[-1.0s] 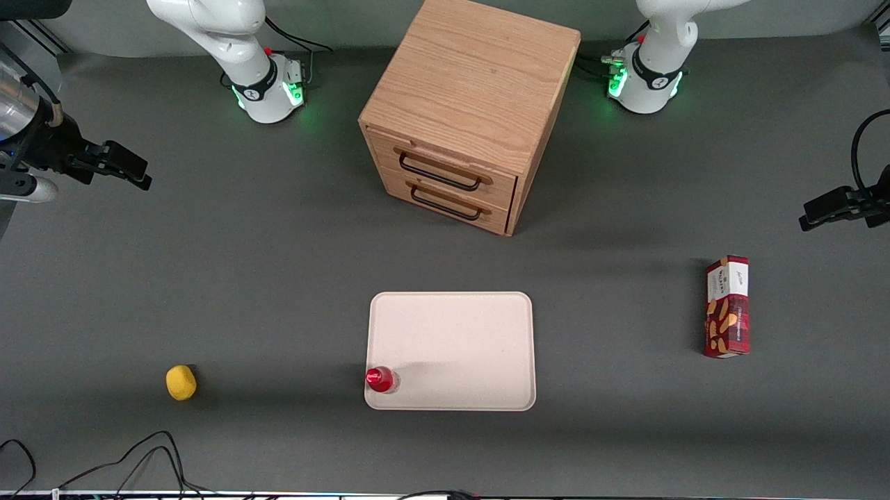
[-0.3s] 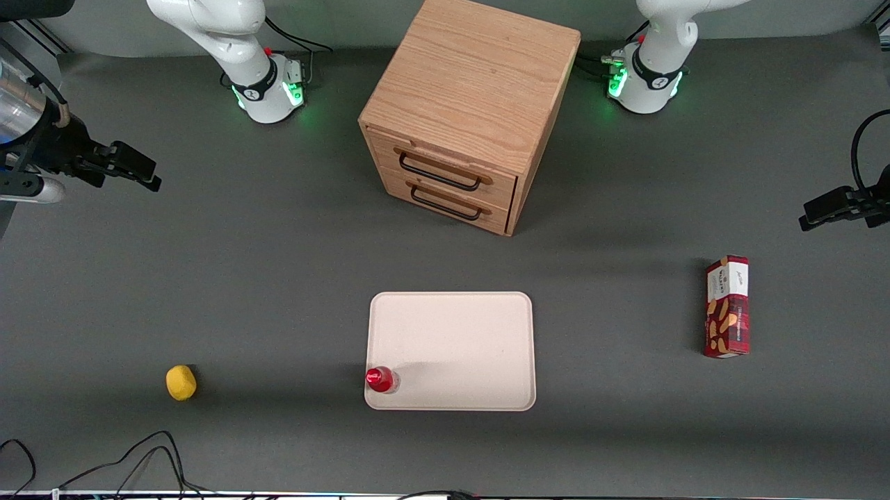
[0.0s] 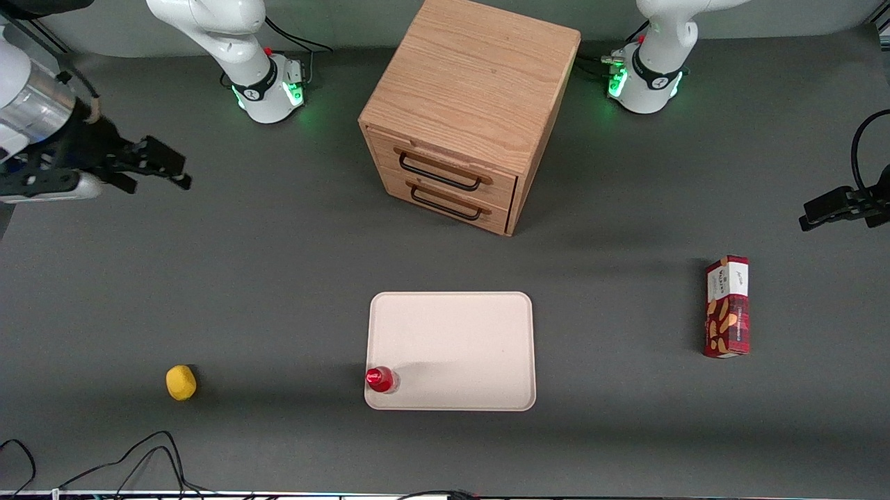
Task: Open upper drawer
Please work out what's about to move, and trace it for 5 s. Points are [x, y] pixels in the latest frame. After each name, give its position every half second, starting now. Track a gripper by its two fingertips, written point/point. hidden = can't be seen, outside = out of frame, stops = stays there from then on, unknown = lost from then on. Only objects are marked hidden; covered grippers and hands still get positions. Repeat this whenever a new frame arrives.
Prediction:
gripper: [137, 188]/[188, 184] [226, 180]/[273, 158] [313, 173]/[356, 140] [375, 181]/[412, 145] [398, 187]/[430, 150] [408, 206]/[435, 167] [415, 211]/[439, 174] [419, 216]/[441, 178] [421, 214]/[442, 177] [418, 214]/[439, 175] [413, 222]/[433, 184]

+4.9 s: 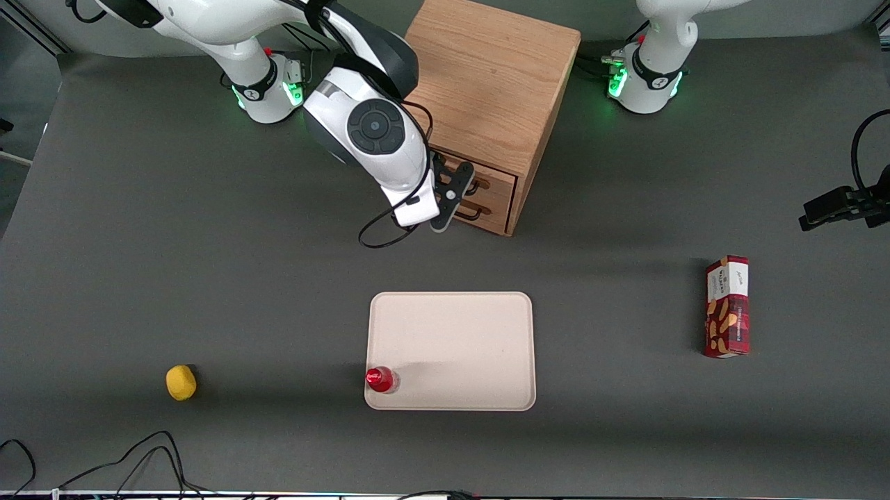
wooden upper drawer with black handle: [462, 119] [456, 134] [448, 151] [439, 170] [432, 187] [427, 200] [421, 214] stops
gripper: [415, 218]/[436, 180] [406, 236]/[427, 199] [398, 254]/[419, 216] [384, 277]/[407, 239] [376, 291]/[400, 252] [368, 310]/[394, 272] [360, 323]/[388, 285] [352, 330]/[383, 290] [230, 315]/[281, 274] [148, 243]/[202, 224] [123, 192]/[173, 190]

